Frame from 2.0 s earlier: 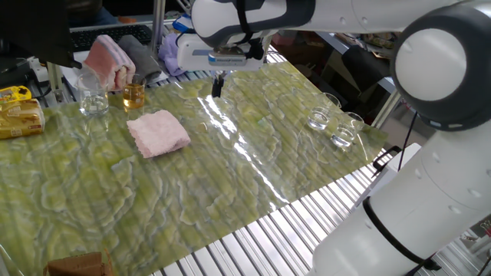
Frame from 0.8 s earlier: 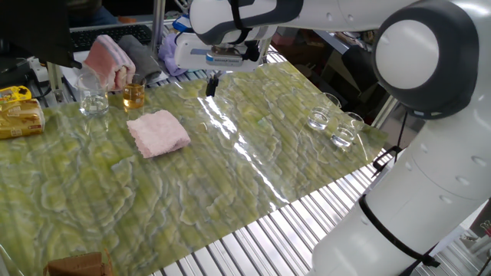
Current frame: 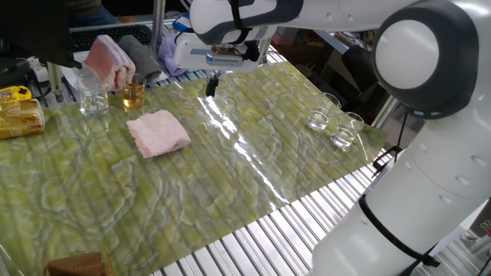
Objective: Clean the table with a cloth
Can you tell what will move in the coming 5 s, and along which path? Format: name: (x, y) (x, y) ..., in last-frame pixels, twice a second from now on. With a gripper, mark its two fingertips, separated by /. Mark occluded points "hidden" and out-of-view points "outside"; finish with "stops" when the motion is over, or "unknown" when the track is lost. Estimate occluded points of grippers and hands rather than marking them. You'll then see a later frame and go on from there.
robot gripper: (208, 96)/(212, 97) (199, 102)/(203, 103) (193, 106)/(198, 106) (186, 110)/(193, 111) (176, 110)/(203, 112) (173, 110)/(206, 112) (170, 114)/(202, 115) (168, 117)/(200, 117) (168, 118)/(200, 118) (163, 123)/(194, 123) (160, 127)/(191, 127)

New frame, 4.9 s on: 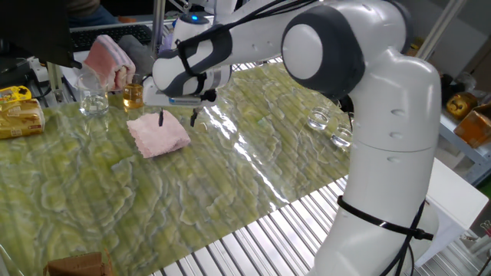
pink cloth: (158, 133) (158, 133) (158, 135) (157, 135) (157, 135) (158, 136) (158, 136) (159, 135) (165, 131) (179, 126) (189, 124)
robot gripper: (160, 126)/(192, 126) (156, 130)/(187, 131) (155, 134)/(186, 133) (153, 135)/(184, 133) (154, 135)/(182, 133) (161, 134)/(175, 131) (164, 134)/(171, 131) (165, 133)/(171, 130) (170, 128)/(176, 126) (183, 124)/(189, 121) (193, 122)/(199, 119)

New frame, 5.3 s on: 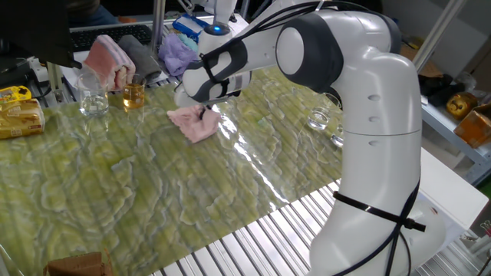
pink cloth: (195, 123) (202, 121) (204, 120) (206, 120) (207, 119) (208, 117) (209, 117) (210, 115) (212, 113) (219, 114) (217, 116)
robot gripper: (199, 120)/(205, 118) (207, 119)/(212, 117) (210, 119)/(215, 116) (211, 118)/(217, 116) (212, 115)/(217, 113) (212, 113)/(217, 111) (213, 114)/(218, 111) (214, 112)/(220, 110) (216, 111)/(222, 109) (224, 113)/(230, 110) (221, 115)/(227, 113)

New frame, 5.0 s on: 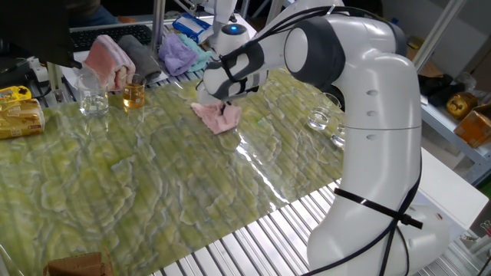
pink cloth: (217, 116) (206, 121) (199, 124) stops
robot gripper: (221, 115)/(227, 113) (209, 120)/(216, 117) (203, 122)/(209, 120) (201, 123)/(208, 121) (199, 124)/(206, 122) (197, 124)/(208, 122) (192, 125)/(215, 123) (188, 125)/(218, 123) (191, 119)/(221, 118) (196, 110)/(227, 110) (204, 100)/(236, 101)

